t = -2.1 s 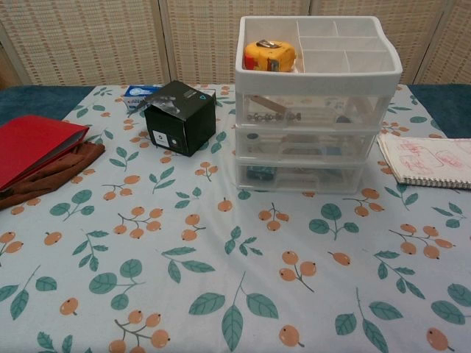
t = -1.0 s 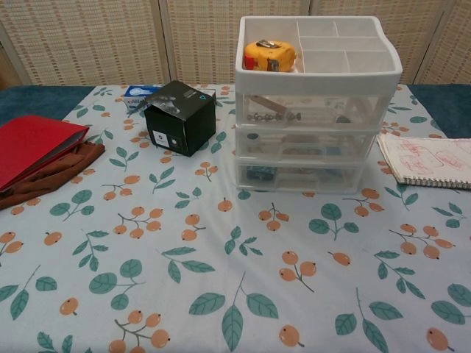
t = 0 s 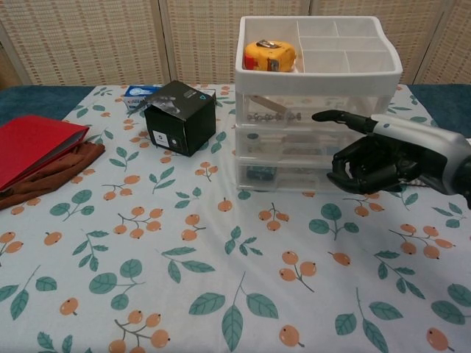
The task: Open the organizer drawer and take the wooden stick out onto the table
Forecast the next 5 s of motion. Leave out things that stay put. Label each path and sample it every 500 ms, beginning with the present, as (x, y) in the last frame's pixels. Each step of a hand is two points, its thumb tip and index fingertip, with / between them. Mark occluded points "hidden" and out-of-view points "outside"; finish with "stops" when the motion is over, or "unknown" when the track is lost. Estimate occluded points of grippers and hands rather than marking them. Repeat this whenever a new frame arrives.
clear plastic drawer: (310, 101) (310, 101) (309, 101) (306, 102) (308, 109) (310, 114) (310, 114) (311, 118) (314, 130) (316, 138) (318, 142)
wooden stick: (270, 105) (270, 105) (269, 105) (266, 106) (266, 112) (266, 117) (266, 117) (267, 121) (268, 134) (269, 144) (270, 148)
five-fingered robot hand: (328, 175)/(313, 118) (307, 174)/(291, 120) (300, 171)/(286, 123) (297, 164)/(280, 127) (301, 174)/(280, 135) (323, 183)/(294, 126) (347, 163)/(314, 98) (353, 168)/(321, 122) (362, 185)/(324, 147) (380, 176)/(332, 122) (402, 148)/(341, 71)

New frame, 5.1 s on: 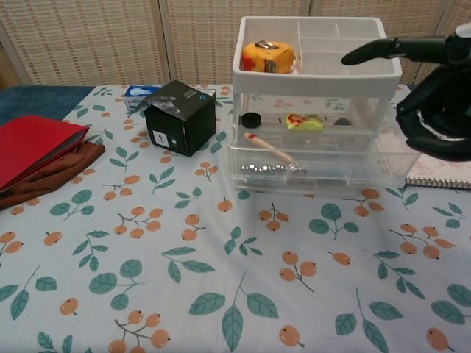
wooden stick: (270, 149) (270, 149) (270, 149) (270, 149) (270, 151) (270, 151) (269, 154) (273, 156) (283, 154) (290, 152) (292, 150)
five-fingered robot hand: (407, 143)/(343, 61) (355, 113)/(274, 46) (325, 124)/(254, 93) (314, 141)/(251, 129) (305, 152)/(245, 147) (302, 156)/(245, 152) (291, 155)/(245, 155) (298, 155)/(254, 155) (303, 154)/(272, 154) (304, 154)/(283, 154) (302, 154)/(286, 152)

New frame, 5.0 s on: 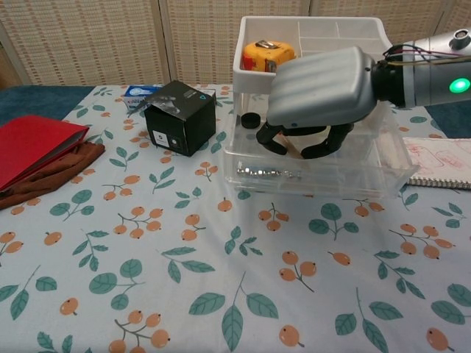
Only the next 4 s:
wooden stick: (292, 150) (289, 149) (286, 146) (272, 116) (330, 43) (435, 31) hidden (411, 220) (411, 222)
five-fingered robot hand: (302, 154)/(286, 152) (295, 152)/(284, 152) (290, 146)/(281, 149) (277, 111)/(266, 113) (336, 38)/(322, 40) (442, 29)/(426, 29) outside (443, 191)/(411, 175) outside

